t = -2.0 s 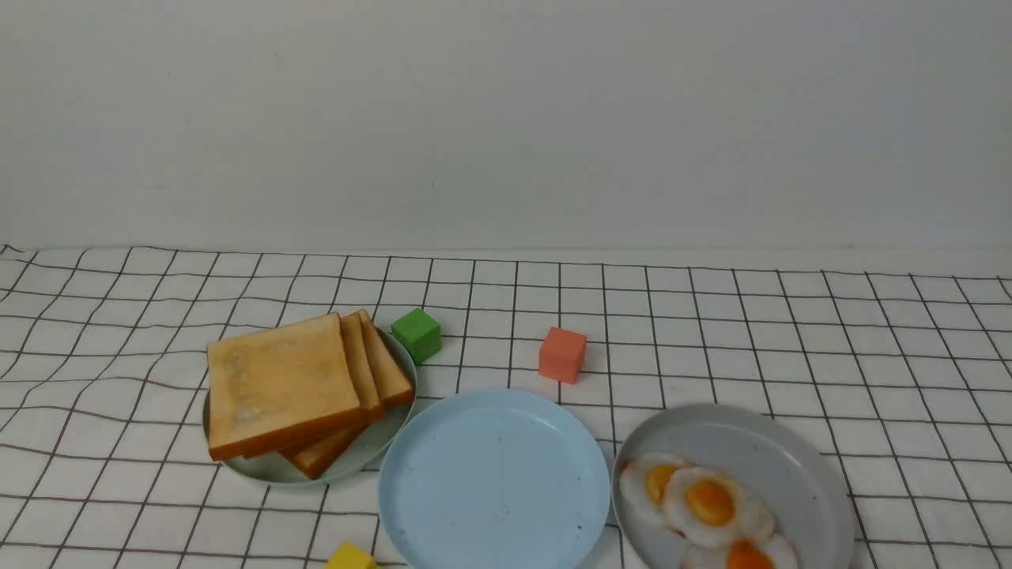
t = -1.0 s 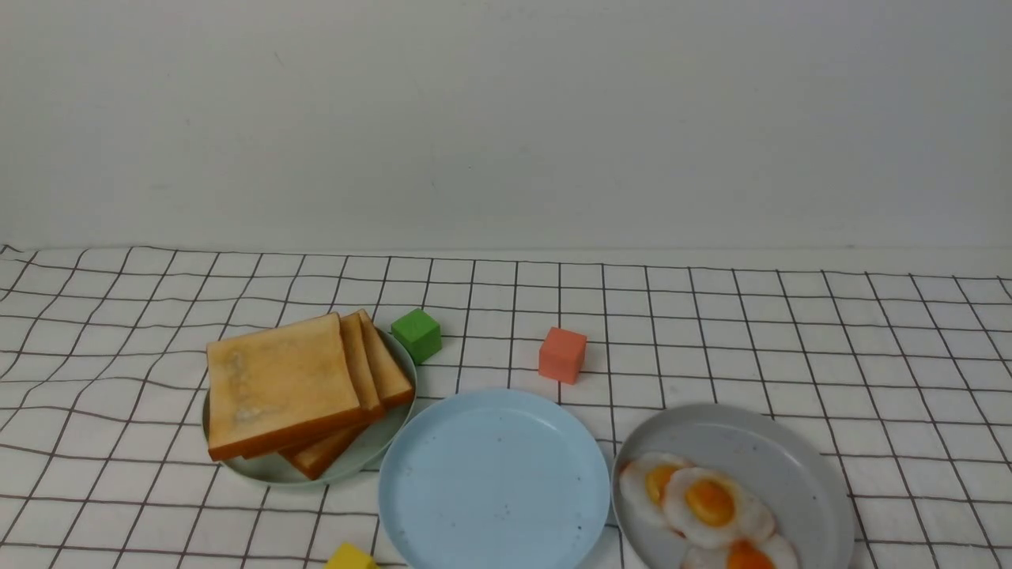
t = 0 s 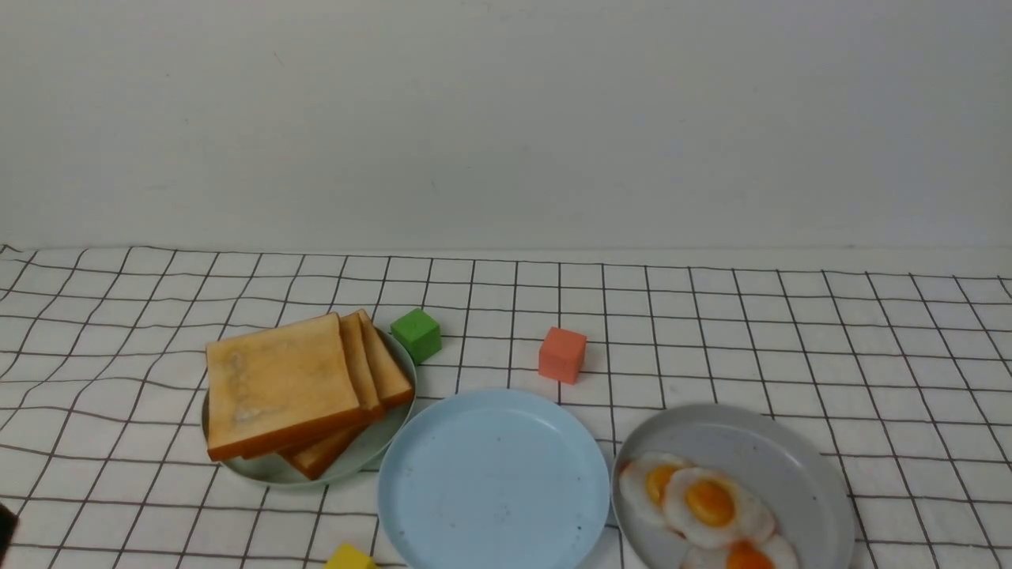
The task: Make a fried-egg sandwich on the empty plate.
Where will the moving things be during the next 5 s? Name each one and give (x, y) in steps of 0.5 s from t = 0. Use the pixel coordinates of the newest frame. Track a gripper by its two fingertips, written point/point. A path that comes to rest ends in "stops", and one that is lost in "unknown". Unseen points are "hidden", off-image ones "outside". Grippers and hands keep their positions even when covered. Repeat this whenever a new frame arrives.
slice of toast: (283, 386) (283, 386) (283, 386) (283, 386) (283, 386) (283, 386) (284, 386) (286, 376) (296, 329) (506, 428) (503, 471)
robot's left gripper: outside outside (88, 385)/(125, 361) (227, 379)/(260, 360) (130, 377)/(165, 354) (170, 383)/(219, 354) (214, 396)/(251, 368) (229, 383)/(233, 380) (246, 315)/(250, 313) (454, 411)/(458, 409) (433, 452)/(468, 439)
robot's right gripper: outside outside outside (886, 494)/(923, 489) (836, 450)/(881, 433) (832, 433)/(876, 417) (828, 421)/(873, 406) (828, 421)/(873, 406) (828, 423)/(873, 407) (830, 423)/(875, 407) (842, 431)/(889, 412)

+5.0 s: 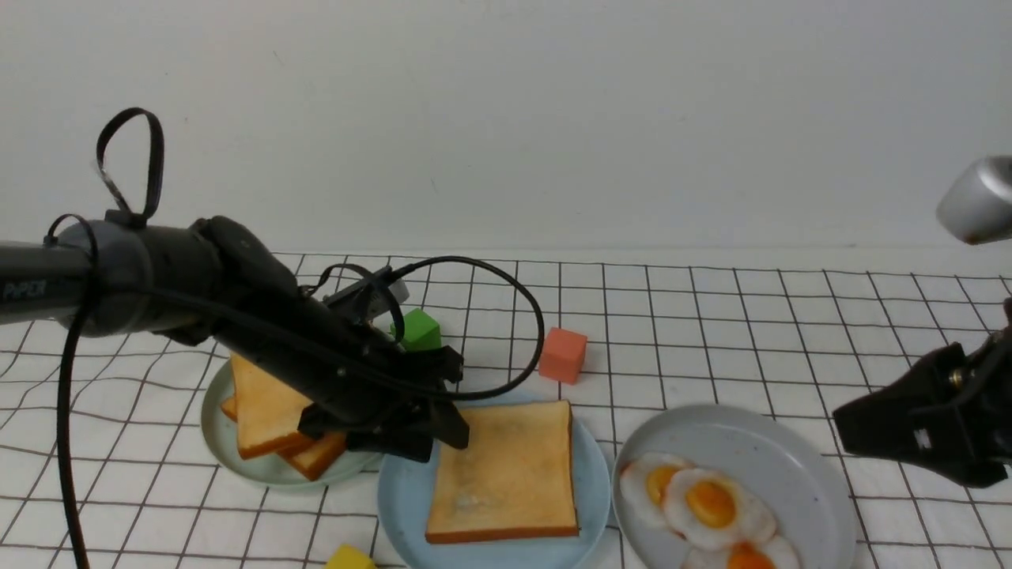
fried egg: (708, 506) (708, 506) (708, 506) (708, 506) (708, 506) (705, 507) (706, 507) (707, 507) (702, 509) (699, 507) (575, 450)
robot's left gripper: (433, 452)/(468, 439) (396, 374)/(446, 378) (428, 528)/(428, 528) (431, 517)/(431, 517) (431, 516)/(431, 516) (430, 516)/(430, 516) (421, 520)/(421, 520) (414, 525)/(417, 527) (410, 533)/(412, 535) (408, 534)/(411, 537) (287, 513)/(293, 518)
robot's right gripper: (842, 431)/(889, 412) (813, 436)/(857, 412) (765, 434)/(789, 413) (727, 462)/(744, 444) (705, 484)/(720, 469) (709, 482)/(709, 482) (727, 458)/(734, 445) (715, 475)/(726, 456) (709, 491)/(718, 477) (713, 486)/(714, 484) (632, 381)/(633, 380)

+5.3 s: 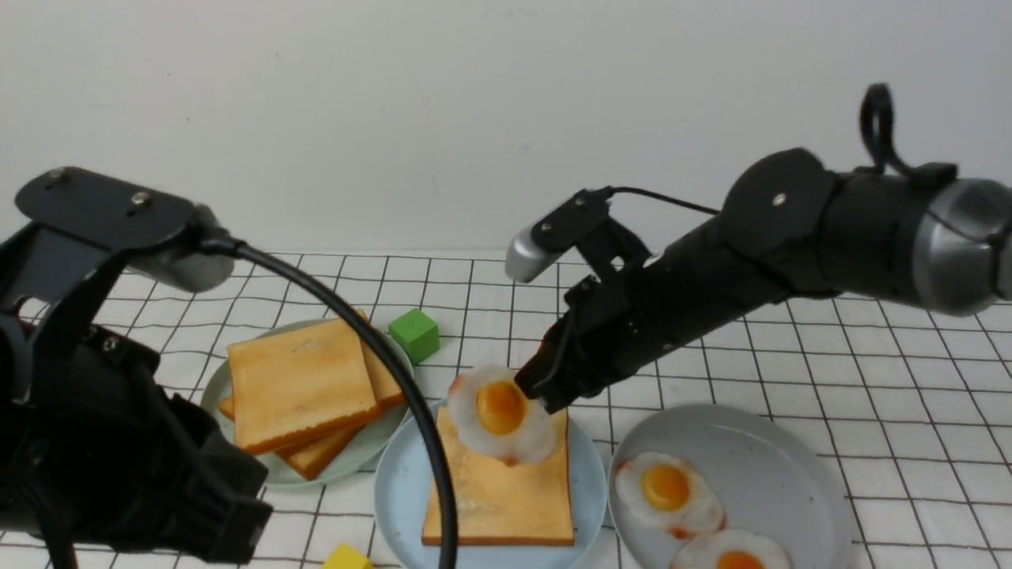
fried egg: (501, 416) (490, 438) (487, 444) (487, 444) (487, 444) (487, 444) (487, 444) hidden hidden hidden hidden
slice of toast: (302, 384) (302, 384) (302, 384) (303, 384) (313, 381) (328, 350) (400, 356) (496, 440) (496, 454) stops
robot's left gripper: (244, 480)/(253, 485) (214, 345)/(248, 351) (201, 372)/(221, 361) (212, 415)/(253, 389) (263, 401)/(279, 389) (257, 369)/(261, 367) (375, 372)/(379, 371) (439, 465)/(445, 463) (393, 431)/(448, 413) (370, 424)/(414, 419) outside
robot's right gripper: (527, 384)/(530, 381) (530, 332)/(560, 297) (700, 253)/(728, 203) (771, 335)/(794, 267) (844, 342)/(890, 296) (850, 365)/(888, 311) (846, 415)/(870, 348) (850, 426)/(873, 358) (889, 409)/(900, 386) outside outside

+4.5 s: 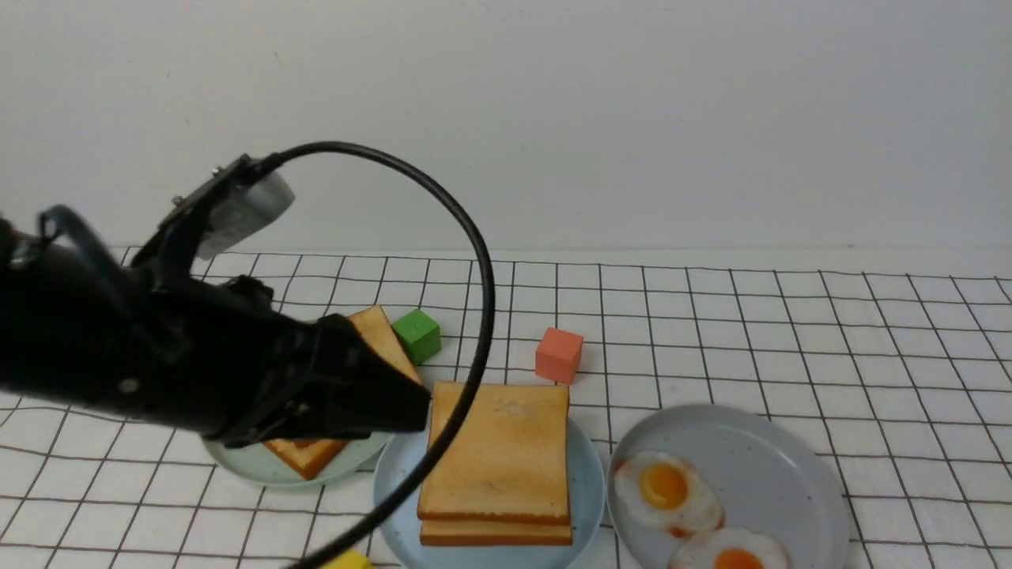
robot's left gripper: (370, 424)/(414, 419) outside outside outside outside stops

